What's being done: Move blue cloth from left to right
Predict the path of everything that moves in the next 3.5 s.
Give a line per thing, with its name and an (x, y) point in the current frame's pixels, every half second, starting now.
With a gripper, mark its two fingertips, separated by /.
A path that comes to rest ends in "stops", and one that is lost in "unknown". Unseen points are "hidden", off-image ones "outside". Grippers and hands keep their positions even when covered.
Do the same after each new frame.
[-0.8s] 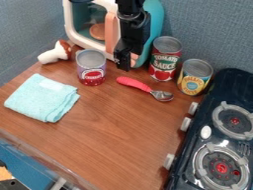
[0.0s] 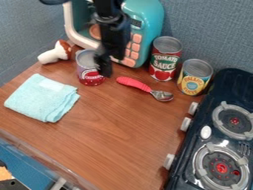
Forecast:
light blue folded cloth: (43, 98) (43, 98) (43, 98) (43, 98) (60, 104) (99, 117) (126, 132) (134, 150)
black robot gripper: (108, 77)/(101, 74) (65, 90)/(58, 88) (23, 103)/(15, 102) (25, 109)/(17, 108) (41, 111)/(33, 109) (80, 122)/(72, 118) (106, 134)/(97, 129) (111, 149)/(102, 142)

